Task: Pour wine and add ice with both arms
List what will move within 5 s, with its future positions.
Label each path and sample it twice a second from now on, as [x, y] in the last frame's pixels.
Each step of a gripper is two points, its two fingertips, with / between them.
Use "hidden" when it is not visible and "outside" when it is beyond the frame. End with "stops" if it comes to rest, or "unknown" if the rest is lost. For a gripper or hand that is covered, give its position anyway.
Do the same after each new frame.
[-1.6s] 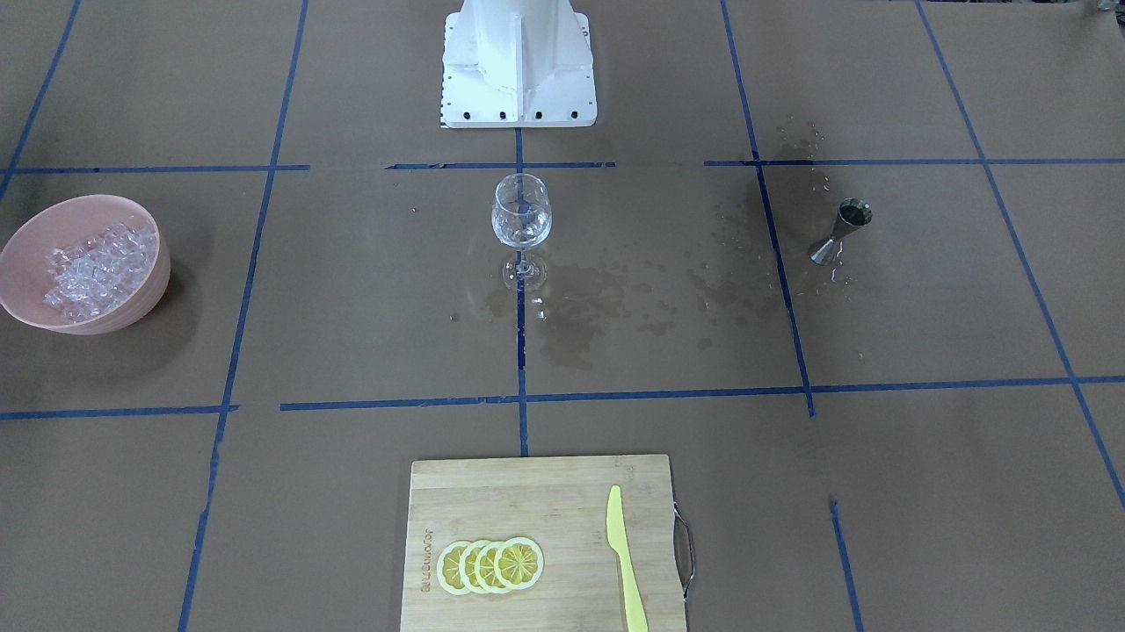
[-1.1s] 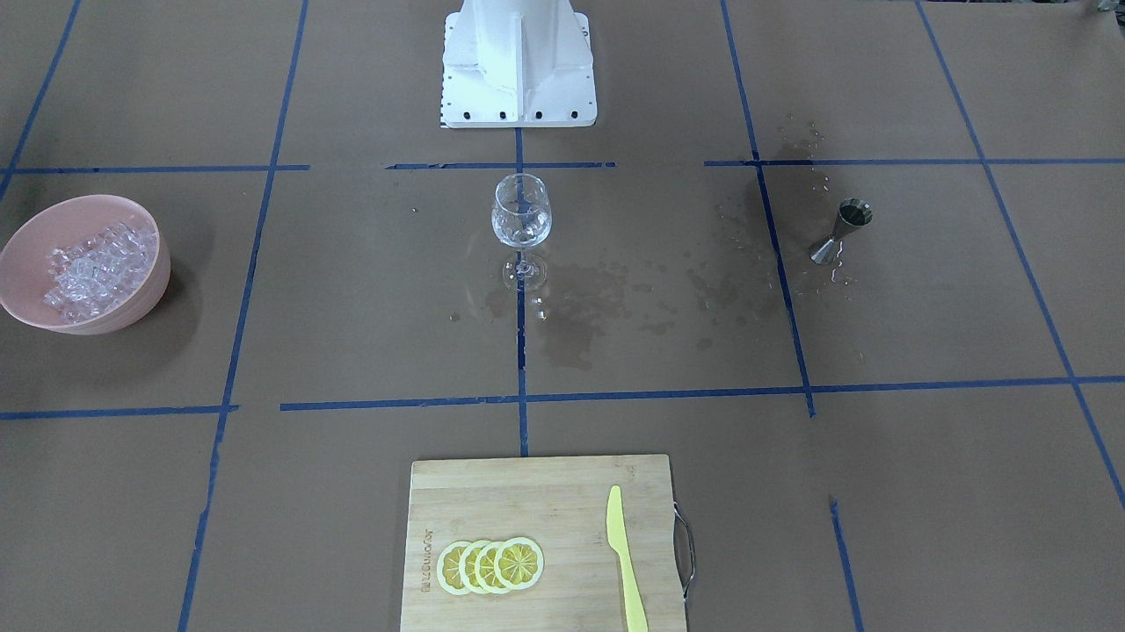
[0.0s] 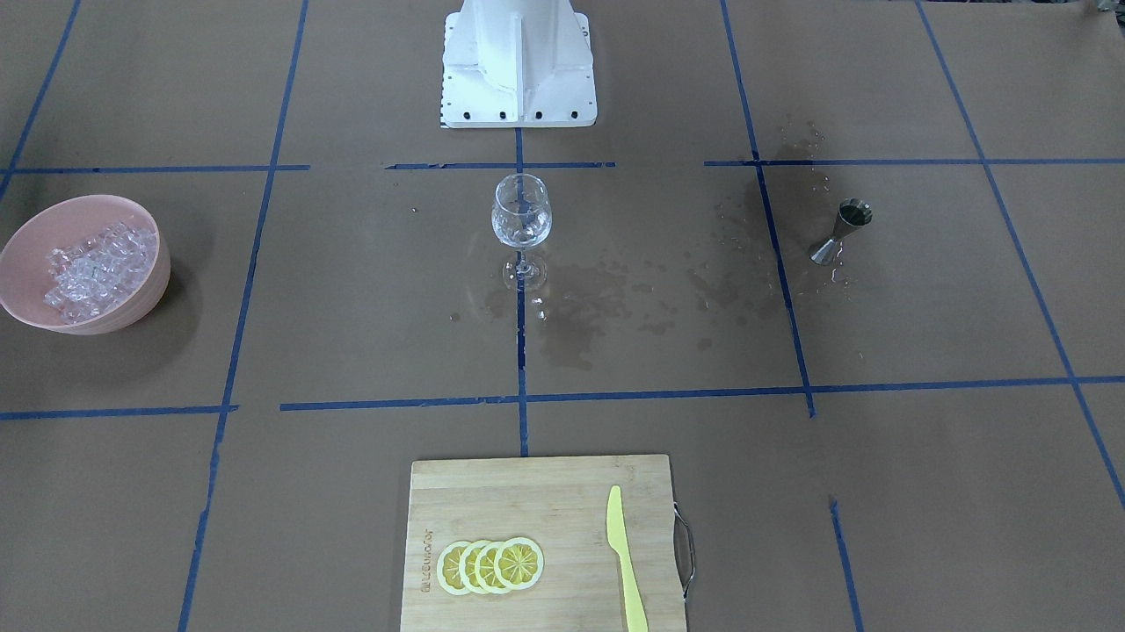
robot's left gripper: outside outside/[1083, 217] [1053, 248]/[990, 215] [977, 254]/[912, 231] [947, 223]/[888, 205] [925, 204]/[867, 189] [912, 207]/[853, 196] [889, 212]/[832, 201] [874, 225]/[817, 216] [867, 235]/[811, 229] [872, 238]/[818, 233]

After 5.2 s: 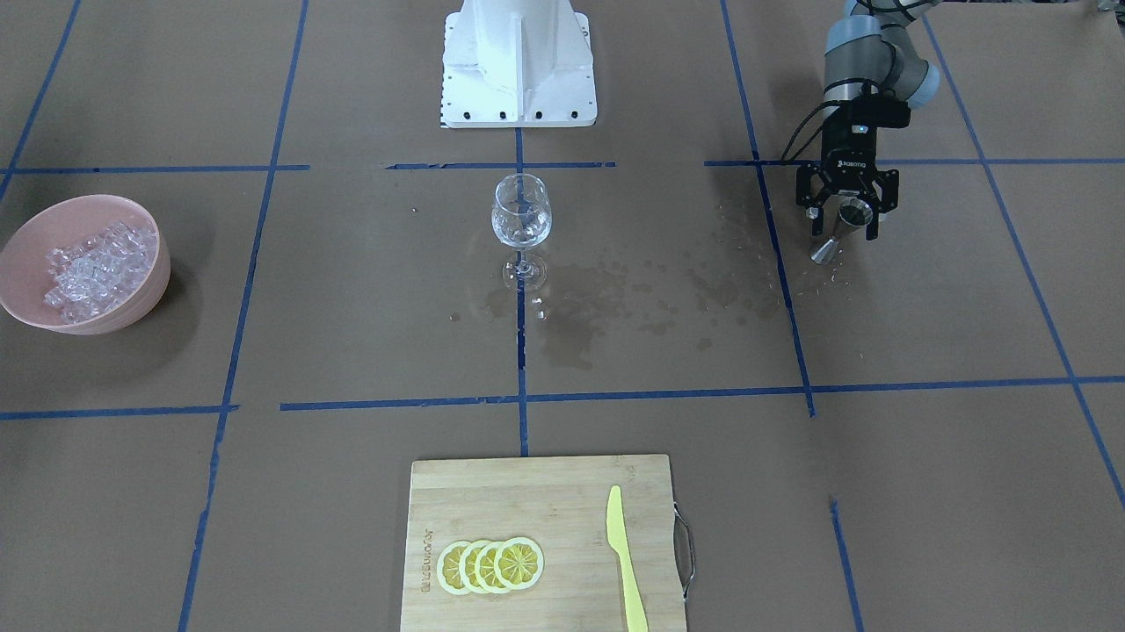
steel jigger: [842, 230] [846, 230] [850, 230] [850, 218] [849, 200] [792, 193] [734, 187] [684, 182] [643, 182] [603, 181] [585, 184]
robot's left gripper: [869, 240]/[819, 236] [864, 245]/[819, 242] [855, 248]/[833, 246] [850, 240]/[836, 239] [849, 221]/[834, 219] [797, 212]/[783, 209] [715, 206]/[701, 203] [671, 206]/[656, 204] [633, 205]/[617, 203] [611, 204]/[596, 204] [587, 207]/[574, 208]

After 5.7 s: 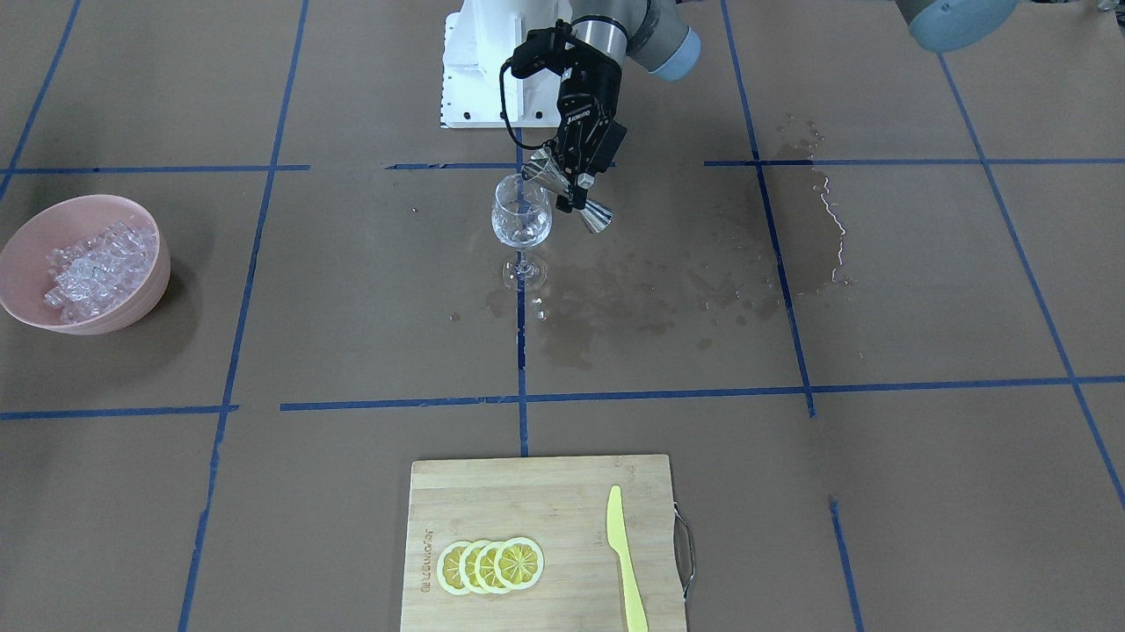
steel jigger: [566, 190] [566, 186] [567, 183] [572, 184] [574, 183] [572, 178] [608, 178] [674, 181] [747, 187] [838, 197] [895, 198]
robot's left gripper: [576, 209]/[566, 211] [574, 201]/[566, 205] [579, 199]/[573, 204] [581, 201]/[577, 207] [581, 198]/[581, 205] [576, 194]/[578, 201] [585, 187]/[585, 195] [645, 196]/[640, 204] [770, 202]/[760, 209] [880, 218]/[868, 223] [919, 218]/[903, 221]

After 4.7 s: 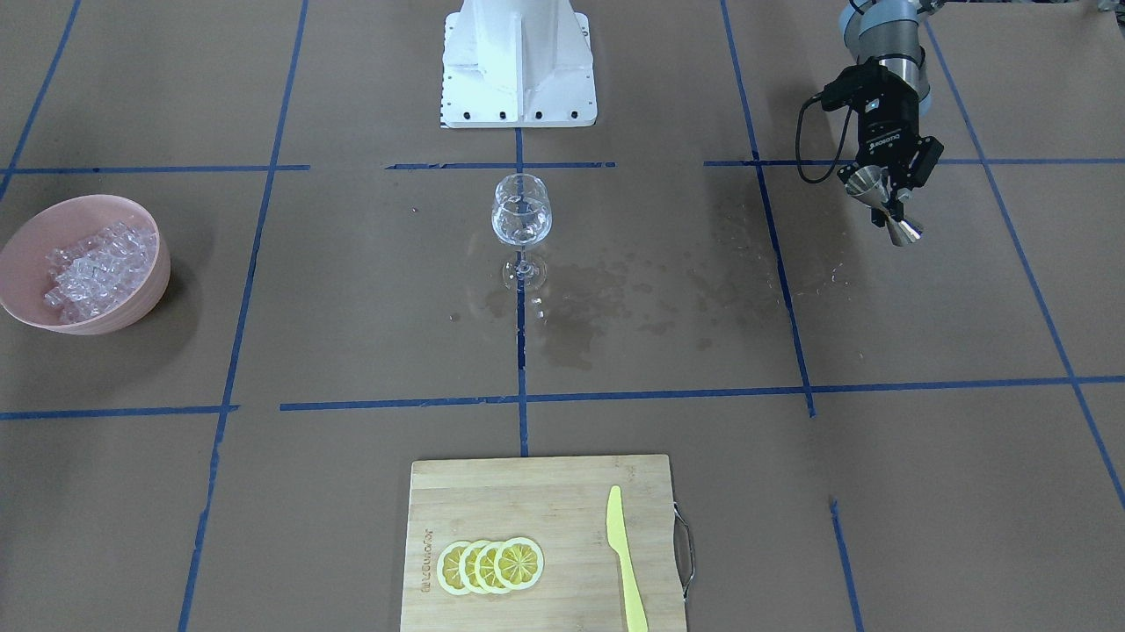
steel jigger: [881, 202] [908, 194] [922, 188] [902, 190] [881, 191] [874, 190] [867, 189] [861, 188] stops
robot's left gripper: [896, 220]/[881, 224] [935, 212]/[918, 214] [927, 211]/[911, 209] [898, 210]/[884, 207] [878, 212]/[865, 209] [868, 210]/[855, 206] [860, 208]/[848, 204] [857, 207]/[845, 203] [858, 208]/[840, 202] [862, 208]/[832, 198] [870, 203]/[818, 183]

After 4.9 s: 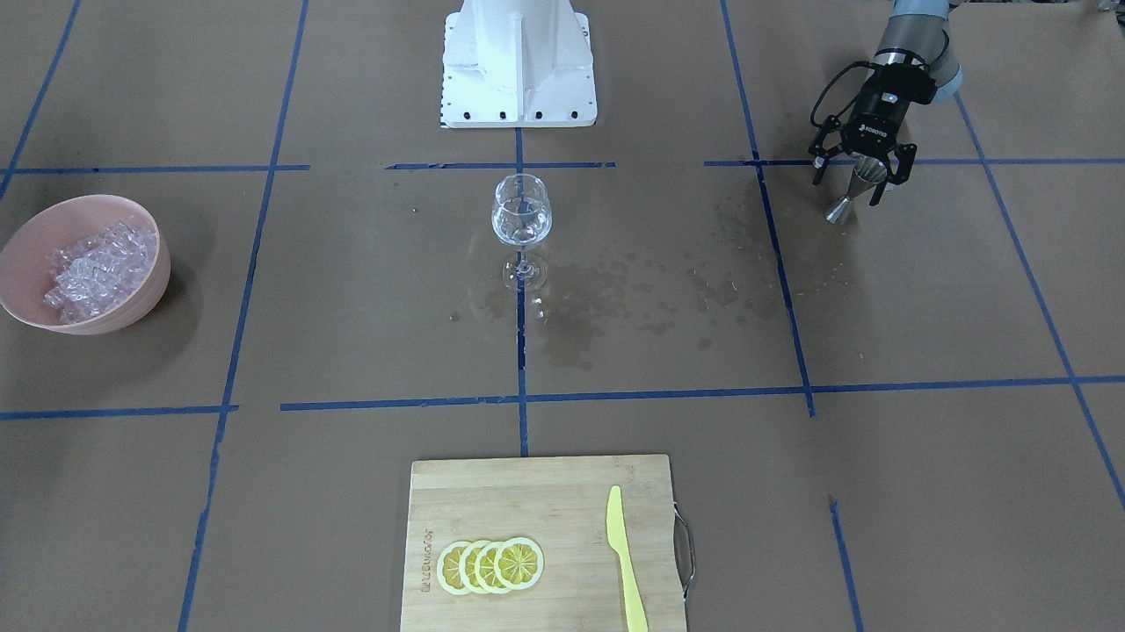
clear ice cube: [98, 258] [98, 258] [98, 258] [98, 258] [98, 258] [98, 258] [98, 258] [98, 258] [97, 257] [96, 257] [130, 250]
robot's left gripper: [871, 204]/[818, 185] [885, 192]/[835, 168] [921, 175]/[875, 147] [972, 172]/[923, 144] [1026, 250]/[967, 221] [1095, 298]/[1026, 270] [1123, 285]/[1058, 269] [1123, 281]/[1059, 267] outside/[1060, 265] outside/[1059, 260] outside/[1059, 251]
robot's right gripper: outside outside outside outside outside [59, 282]/outside [115, 269]/[51, 277] [122, 262]/[66, 265] [114, 267]/[78, 268] [105, 263]/[90, 264] [146, 257]/[131, 258]

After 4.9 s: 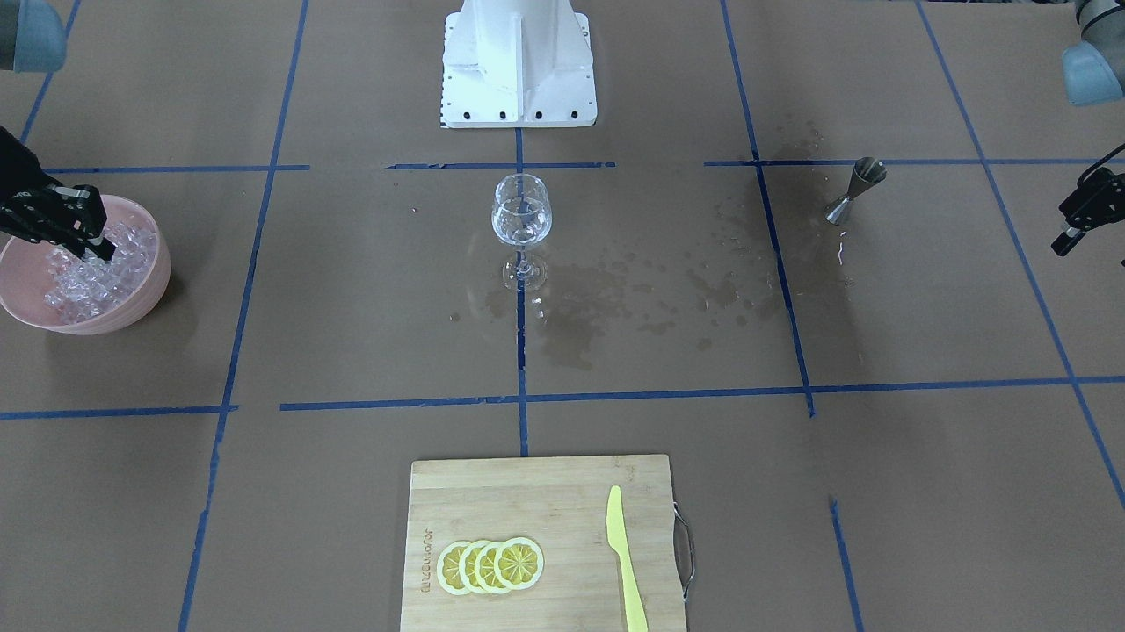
clear ice cube: [95, 256] [239, 229] [384, 201] [510, 179] [514, 195] [518, 210] [520, 221] stops
robot's left gripper: outside/[1059, 253] [1123, 267]/[1059, 251] [1123, 268]/[1059, 252] [1123, 268]/[1059, 252] [1123, 268]/[1059, 252] outside/[1060, 253] [1123, 269]/[1059, 253] [1122, 269]/[1057, 252] outside/[1057, 244] outside/[1062, 239] outside/[1117, 227]
robot's right gripper: [122, 255]/[107, 257] [272, 247]/[258, 247] [471, 190]/[456, 190] [524, 177]/[509, 177] [534, 180]/[498, 178] [472, 218]/[408, 213] [282, 279]/[210, 279] [68, 290]/outside outside outside outside

